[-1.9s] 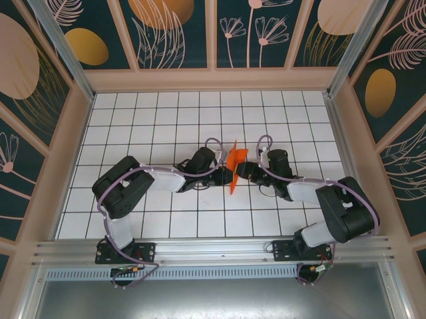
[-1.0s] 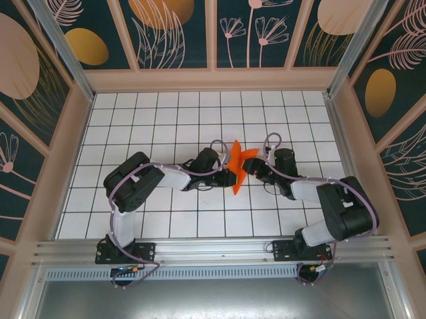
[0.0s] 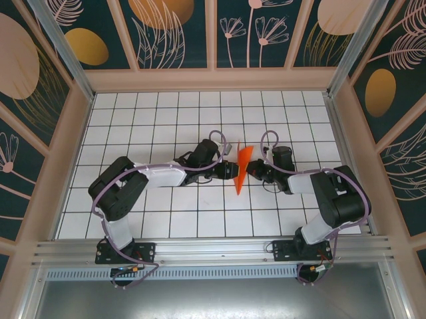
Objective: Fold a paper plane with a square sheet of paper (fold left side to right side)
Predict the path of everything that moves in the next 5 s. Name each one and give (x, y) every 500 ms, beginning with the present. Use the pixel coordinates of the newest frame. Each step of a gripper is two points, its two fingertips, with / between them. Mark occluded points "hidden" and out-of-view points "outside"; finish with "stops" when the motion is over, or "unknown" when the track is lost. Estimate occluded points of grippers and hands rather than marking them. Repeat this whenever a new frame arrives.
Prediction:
orange paper plane: (243, 164) (233, 164) (222, 161) (224, 160) (227, 160) (232, 161) (233, 162) (233, 163) (233, 164) stops
robot's left gripper: (233, 170)/(238, 171) (225, 161)/(236, 163) (212, 155)/(226, 157) (218, 174)/(233, 178) (217, 171)/(233, 176) (219, 169)/(234, 174) (223, 177)/(239, 187) (221, 172)/(235, 181) (224, 174)/(230, 178) (230, 177)/(234, 178) (231, 175)/(233, 176)
robot's right gripper: (246, 167)/(246, 167) (237, 167)/(238, 167) (227, 164)/(228, 164) (228, 164)/(229, 165) (231, 162)/(235, 164) (247, 161)/(254, 166) (246, 162)/(253, 167) (245, 162)/(252, 167) (244, 163)/(251, 168) (251, 160)/(259, 165) (252, 164)/(261, 169)

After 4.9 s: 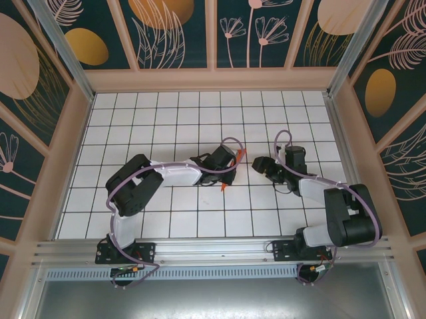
robot's left gripper: (230, 174)/(232, 175) (235, 175)/(237, 175) (237, 176)/(240, 176) (237, 176)/(240, 177) (233, 176)/(240, 177) (235, 175)/(239, 175) (239, 174)/(240, 175) (237, 176)/(238, 176) stops
robot's right gripper: (253, 163)/(261, 169) (245, 165)/(252, 170) (241, 164)/(247, 169) (240, 160)/(245, 165) (240, 161)/(245, 165) (240, 161)/(245, 165) (240, 160)/(245, 165) (248, 157)/(254, 163) (249, 159)/(255, 164) (245, 160)/(251, 164) (241, 160)/(247, 165)

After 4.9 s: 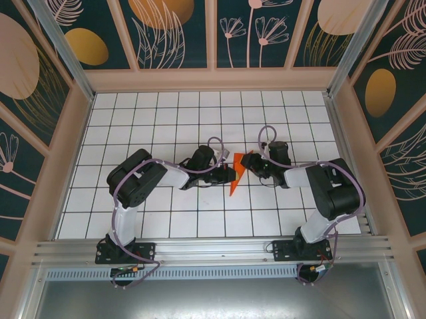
robot's left gripper: (237, 177)/(238, 177) (234, 177)/(239, 176) (232, 172)/(238, 170) (235, 170)/(236, 169) (233, 171)/(235, 170) (233, 172)/(235, 172) (234, 172)/(235, 172) (234, 172)/(234, 172) (233, 172)/(235, 171) (227, 162)/(232, 162) (238, 174)/(241, 174)
robot's right gripper: (241, 161)/(247, 165) (241, 160)/(247, 165) (241, 160)/(247, 165) (241, 160)/(247, 165) (241, 160)/(247, 165) (246, 158)/(253, 163) (240, 156)/(241, 157) (241, 161)/(242, 162) stops

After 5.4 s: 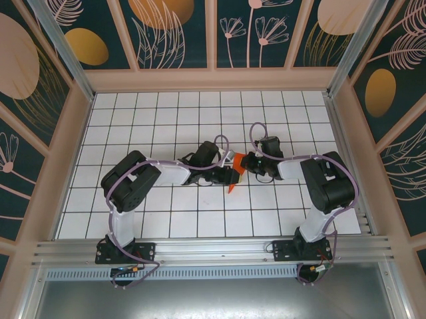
orange paper plane: (238, 167) (238, 168) (239, 168) (239, 168) (239, 168) (240, 168) (244, 165) (246, 163) (245, 163) (242, 163) (240, 163)
robot's left gripper: (238, 180)/(241, 180) (237, 183)/(240, 183) (236, 185)/(239, 185) (236, 185)/(237, 185) (236, 185)/(237, 185) (236, 185)/(237, 185) (236, 185)/(237, 185) (235, 186)/(237, 186) (229, 178)/(230, 178) (238, 174)/(240, 174) (237, 174)/(238, 175)
robot's right gripper: (242, 164)/(242, 164) (242, 164)/(242, 164) (242, 163)/(242, 164) (241, 163)/(242, 163) (239, 169)/(239, 170) (242, 167)/(243, 167) (248, 160)/(248, 160) (251, 157)/(251, 158) (248, 158)/(248, 158) stops

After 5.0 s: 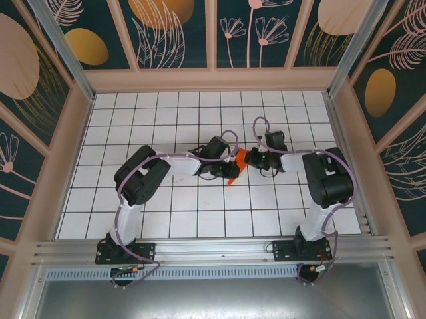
robot's left gripper: (237, 174)/(238, 175) (237, 175)/(238, 175) (237, 175)/(238, 175) (237, 174)/(238, 175) (237, 174)/(238, 175) (236, 174)/(238, 175) (236, 174)/(238, 175) (235, 176)/(237, 176) (233, 183)/(236, 183) (233, 185)/(236, 185) (229, 191)/(232, 192)
robot's right gripper: (245, 159)/(245, 159) (247, 157)/(247, 157) (251, 152)/(252, 152) (262, 141)/(263, 142) (243, 159)/(243, 159) (240, 166)/(241, 167) (253, 152)/(253, 152) (244, 159)/(244, 159) stops

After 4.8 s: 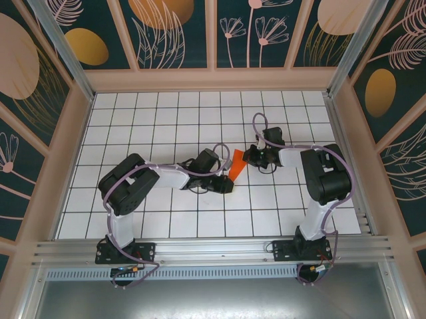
orange paper plane: (236, 166) (238, 164) (240, 162) (239, 162) (234, 163) (214, 169) (225, 173) (227, 174) (225, 173) (224, 171) (236, 132)
robot's left gripper: (231, 189)/(233, 190) (226, 196)/(228, 196) (208, 159)/(218, 160) (190, 142)/(209, 140) (186, 142)/(206, 140) (174, 134)/(196, 130) (174, 136)/(196, 133) (172, 136)/(194, 133) (170, 137)/(193, 134) (166, 136)/(189, 133) (161, 134)/(186, 135)
robot's right gripper: (243, 159)/(244, 159) (243, 158)/(244, 158) (250, 131)/(261, 135) (233, 161)/(246, 165) (239, 164)/(240, 164) (224, 169)/(225, 169) (239, 171)/(248, 173) (224, 181)/(234, 181) (222, 185)/(229, 185) (225, 179)/(226, 179) (236, 139)/(237, 139)

